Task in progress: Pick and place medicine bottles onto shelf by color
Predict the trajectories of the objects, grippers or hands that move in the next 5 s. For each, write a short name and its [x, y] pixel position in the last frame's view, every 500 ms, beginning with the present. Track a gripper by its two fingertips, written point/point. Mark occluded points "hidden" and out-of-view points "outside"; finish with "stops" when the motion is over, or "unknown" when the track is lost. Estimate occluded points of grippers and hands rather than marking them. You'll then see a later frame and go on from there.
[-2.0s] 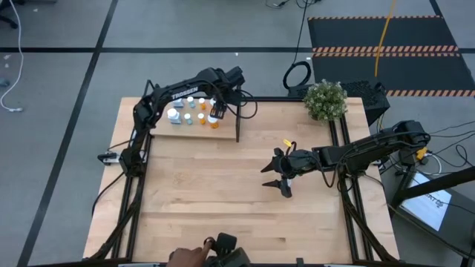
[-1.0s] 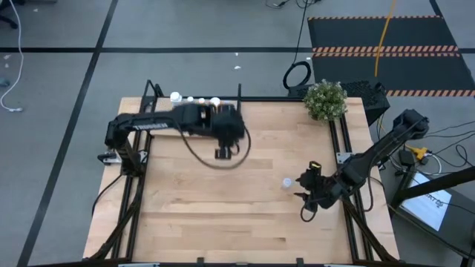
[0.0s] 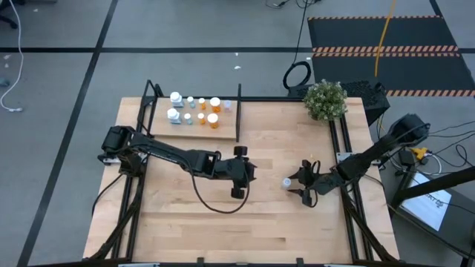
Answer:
pale lavender medicine bottle: [286, 184] [284, 183] [272, 181] [264, 174] [262, 168] [262, 167] [262, 167] [262, 167] [262, 167] hidden hidden
robot's left gripper: [256, 167]/[255, 177] [259, 167]/[259, 177] [260, 167]/[260, 178] [258, 165]/[257, 181] [258, 160]/[257, 172] [261, 156]/[260, 168] [261, 158]/[260, 170] [261, 161]/[260, 168] [260, 161]/[259, 168] [252, 160]/[251, 167] [238, 148]/[238, 155]
robot's right gripper: [288, 190]/[288, 179] [282, 188]/[282, 182] [272, 188]/[272, 180] [260, 179]/[260, 171] [258, 172]/[259, 164] [257, 170]/[258, 163] [257, 170]/[258, 163] [257, 170]/[258, 163] [257, 171]/[258, 163] [258, 176]/[260, 162] [261, 186]/[262, 171]

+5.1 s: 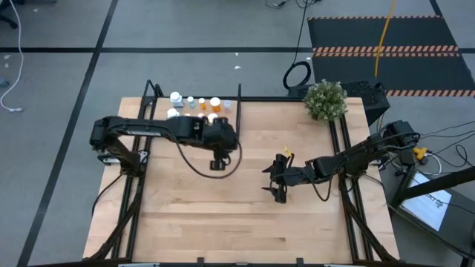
robot's left gripper: [234, 143]/[233, 151] [225, 122]/[225, 130] [225, 116]/[226, 124] [228, 120]/[227, 127] [226, 117]/[226, 124] [227, 116]/[227, 123] [227, 116]/[227, 125] [228, 115]/[227, 126] [227, 112]/[227, 123] [211, 117]/[212, 128] [204, 146]/[204, 150]
robot's right gripper: [261, 187]/[262, 172] [262, 189]/[263, 173] [262, 189]/[262, 173] [261, 189]/[262, 173] [261, 189]/[262, 173] [261, 189]/[262, 173] [261, 189]/[262, 173] [262, 188]/[262, 173] [262, 188]/[262, 173] [265, 179]/[264, 166] [273, 165]/[273, 162]

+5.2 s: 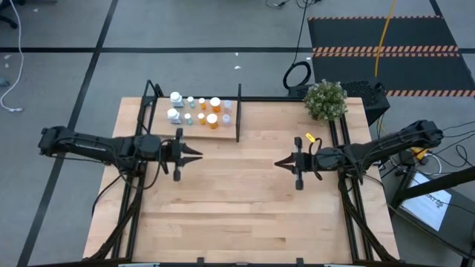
robot's left gripper: [203, 154]/[203, 157] [202, 163]/[202, 163] [200, 162]/[200, 162] [196, 161]/[196, 161] [196, 161]/[196, 161] [196, 160]/[196, 161] [191, 159]/[191, 160] [185, 159]/[185, 160] stops
robot's right gripper: [274, 164]/[274, 164] [282, 165]/[282, 165] [290, 165]/[290, 165] [297, 161]/[297, 161] [298, 161]/[298, 161] [297, 154]/[297, 154] stops

